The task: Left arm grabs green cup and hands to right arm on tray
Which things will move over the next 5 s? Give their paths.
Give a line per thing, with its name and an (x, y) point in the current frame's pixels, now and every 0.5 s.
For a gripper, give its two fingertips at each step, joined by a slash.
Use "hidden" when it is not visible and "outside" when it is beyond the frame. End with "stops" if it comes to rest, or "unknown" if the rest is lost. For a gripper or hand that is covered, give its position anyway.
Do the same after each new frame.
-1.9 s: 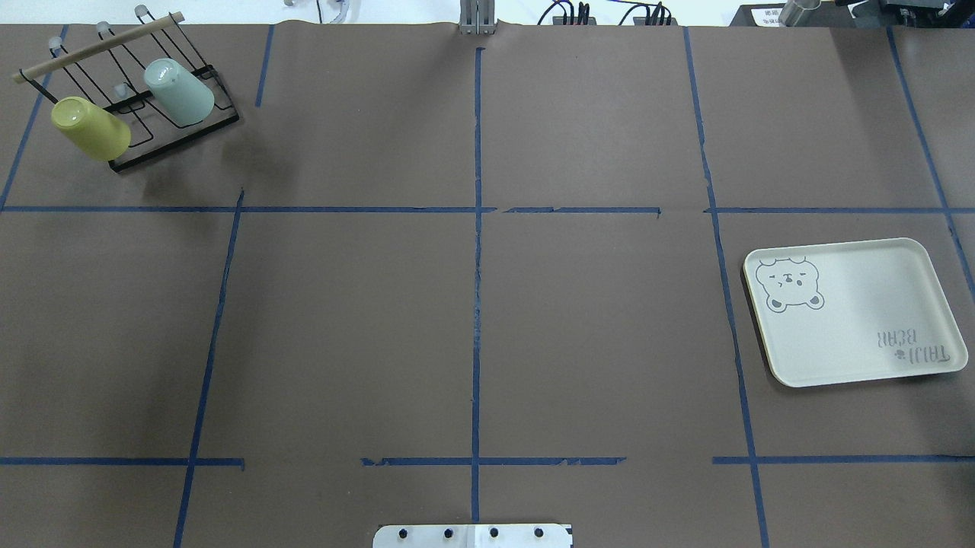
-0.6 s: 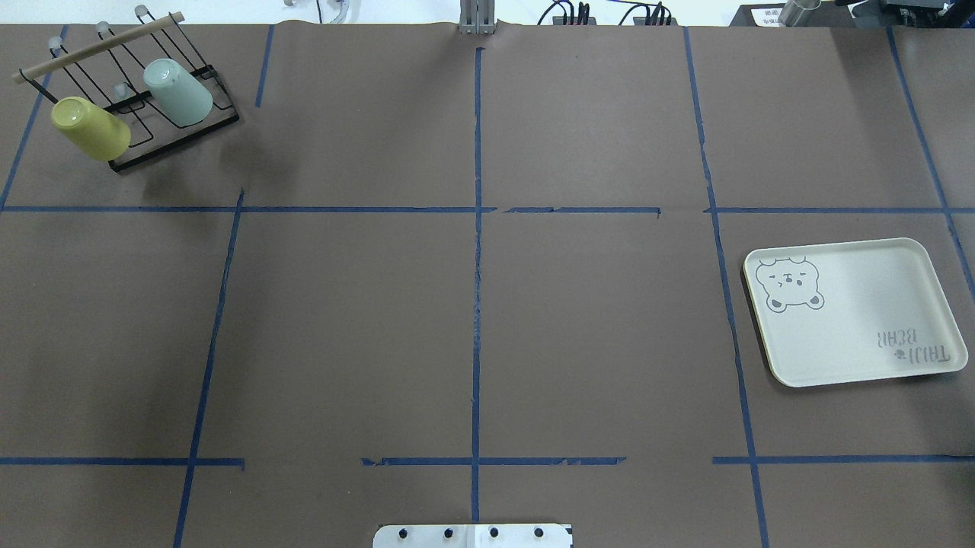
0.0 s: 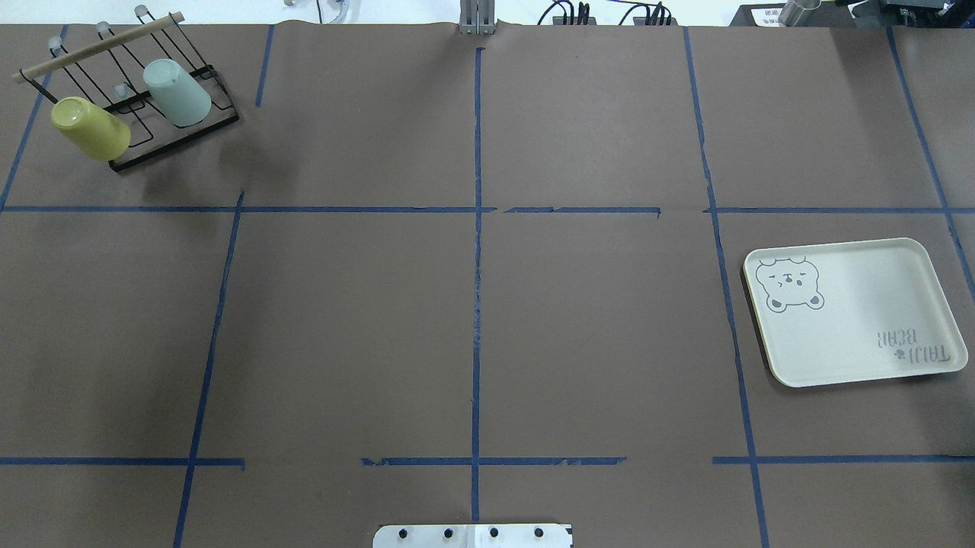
robot's left gripper: outside outside outside (35, 141)/(95, 138) (101, 104)/(162, 102) (122, 76)/(183, 74) (130, 75)/(189, 75) (137, 84)/(195, 84) (143, 88)/(194, 88) stops

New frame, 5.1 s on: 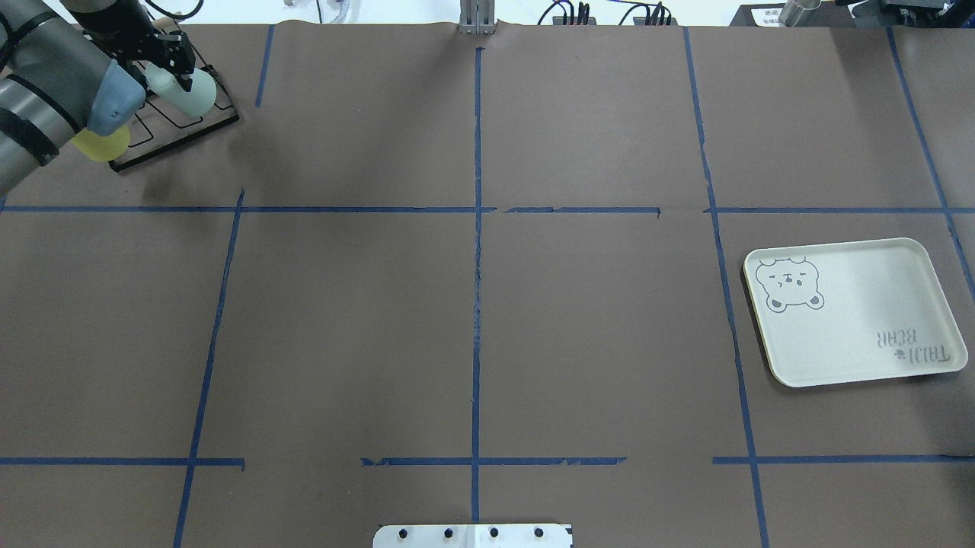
pale green cup: (181, 88) (164, 71) (148, 58) (140, 51) (189, 95) (264, 145) (317, 178) (351, 196) (379, 206) (405, 220) (430, 239)
robot's left gripper: (148, 88)/(187, 88) (126, 75)/(167, 75) (107, 65)/(150, 66) (95, 55)/(142, 55) (151, 107)/(195, 108) (255, 172)/(293, 170) (288, 198)/(321, 190) (303, 205)/(334, 193) (340, 218)/(368, 200) (362, 248)/(384, 223) (398, 274)/(410, 240)
robot's right gripper: outside outside outside outside (926, 255)/(966, 243) (809, 228)/(848, 222) (725, 232)/(760, 231) (649, 233)/(682, 241) (599, 221)/(632, 239) (556, 196)/(588, 227) (536, 206)/(554, 248)

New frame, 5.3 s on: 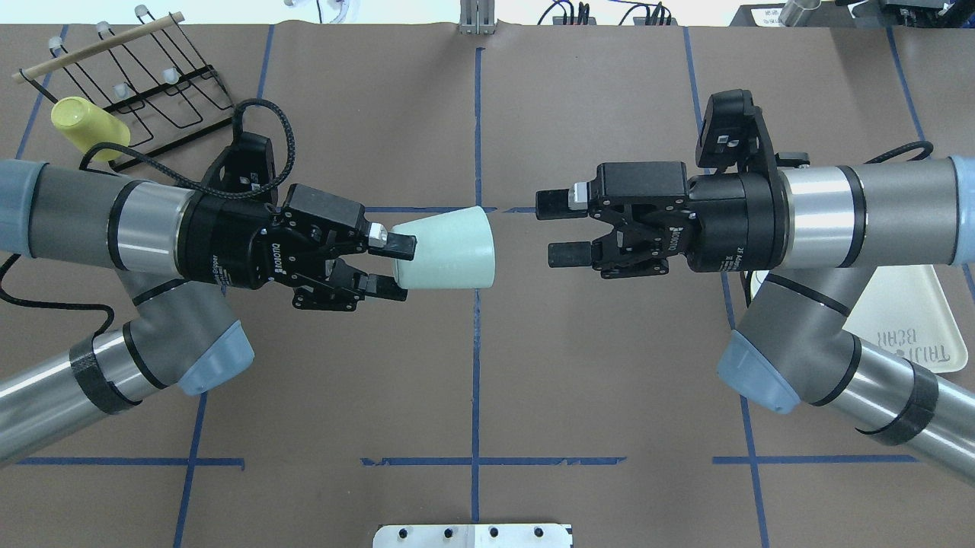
pale green cup: (445, 250) (447, 266) (464, 291) (477, 311) (480, 315) (478, 321) (476, 323) (530, 279) (641, 238) (810, 242) (902, 285)
robot's left gripper: (411, 290)/(418, 253) (418, 313)/(418, 274) (431, 333)/(431, 292) (443, 354)/(444, 312) (444, 355)/(444, 314) (442, 356)/(442, 315) (431, 357)/(429, 301) (405, 315)/(404, 251) (379, 232)/(393, 177) (303, 167)/(331, 122) (254, 143)/(295, 114)
robot's right gripper: (538, 205)/(548, 252) (522, 221)/(530, 268) (507, 236)/(516, 283) (502, 248)/(512, 293) (489, 284)/(496, 313) (492, 307)/(492, 309) (491, 309)/(492, 310) (525, 275)/(526, 276) (669, 213)/(670, 215) (812, 231)/(813, 233) (885, 280)/(886, 280)

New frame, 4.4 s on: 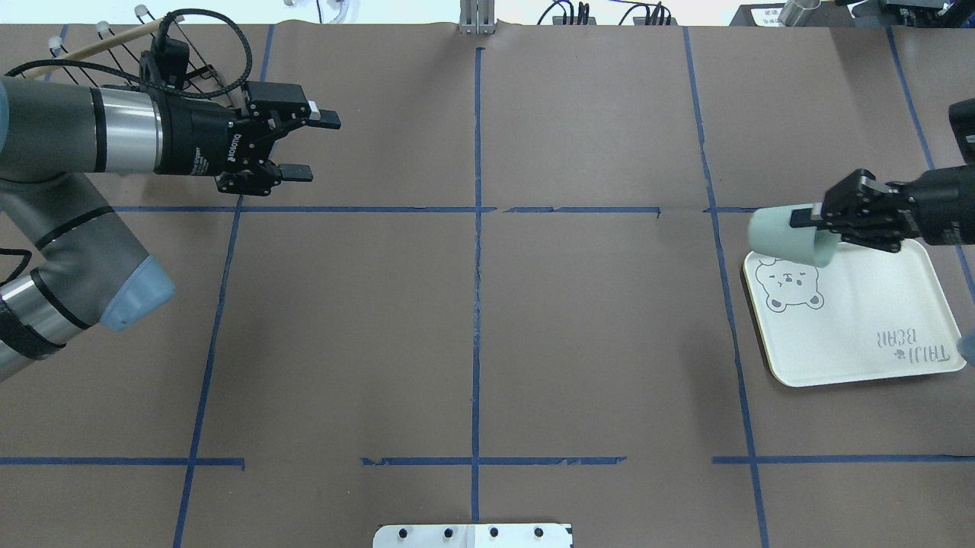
pale green cup: (794, 234) (886, 277) (910, 300) (892, 300) (874, 298) (871, 293) stops
robot's left gripper: (316, 174)/(341, 126) (261, 147)/(301, 116) (238, 140)/(281, 112) (231, 144)/(274, 116) (229, 144)/(273, 117) (229, 145)/(272, 117) (180, 166)/(226, 148) (21, 165)/(77, 171) outside outside outside
robot's right gripper: (787, 219)/(788, 221) (877, 273)/(879, 274) (890, 300)/(892, 300) (873, 306)/(874, 306) (853, 295)/(854, 295) (847, 287)/(860, 286) (892, 239)/(946, 240) outside outside outside outside

